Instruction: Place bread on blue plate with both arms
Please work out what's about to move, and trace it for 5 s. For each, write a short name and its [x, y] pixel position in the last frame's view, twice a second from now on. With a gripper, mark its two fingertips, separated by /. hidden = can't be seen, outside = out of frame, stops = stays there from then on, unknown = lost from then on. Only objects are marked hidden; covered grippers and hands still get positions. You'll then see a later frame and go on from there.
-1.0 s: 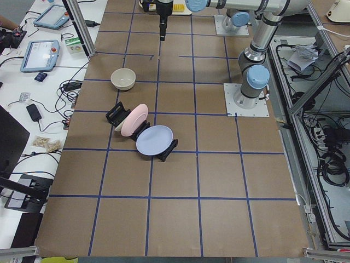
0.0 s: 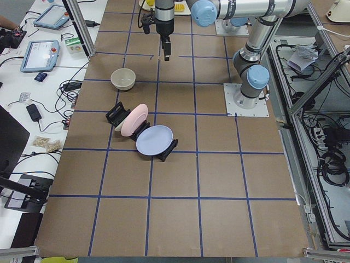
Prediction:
blue plate: [155, 140] [155, 140] [155, 140] [155, 140] [155, 140] [155, 140] [160, 134] [171, 122] [181, 110] [174, 90] [167, 70]
left gripper: [167, 61]/[167, 58] [176, 115]/[180, 110] [174, 134]/[178, 129] [170, 149]/[175, 144] [169, 151]/[173, 147] [167, 151]/[170, 148] [171, 145]/[173, 143] [180, 133]/[182, 130] [188, 121]/[191, 117] [181, 101]/[183, 98] [173, 81]/[174, 79]

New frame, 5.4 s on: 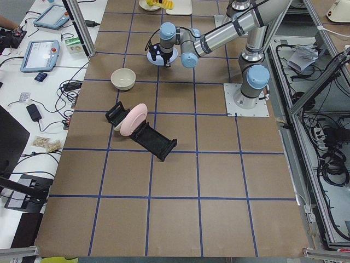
yellow ridged bread: [163, 3] [162, 13] [162, 23] hidden hidden [168, 54] stops
left gripper: [167, 67]/[168, 65] [166, 67]/[167, 64] [165, 67]/[166, 64] [161, 65]/[161, 62] [162, 50]/[163, 47] [164, 41]/[164, 38] stops
right gripper: [161, 4]/[161, 1] [160, 13]/[160, 10] [159, 23]/[160, 20] [162, 42]/[162, 38] [164, 49]/[165, 45] [166, 53]/[166, 50] [165, 53]/[165, 49] [165, 38]/[165, 35] [165, 25]/[165, 22] [165, 19]/[165, 15] [165, 18]/[165, 15]

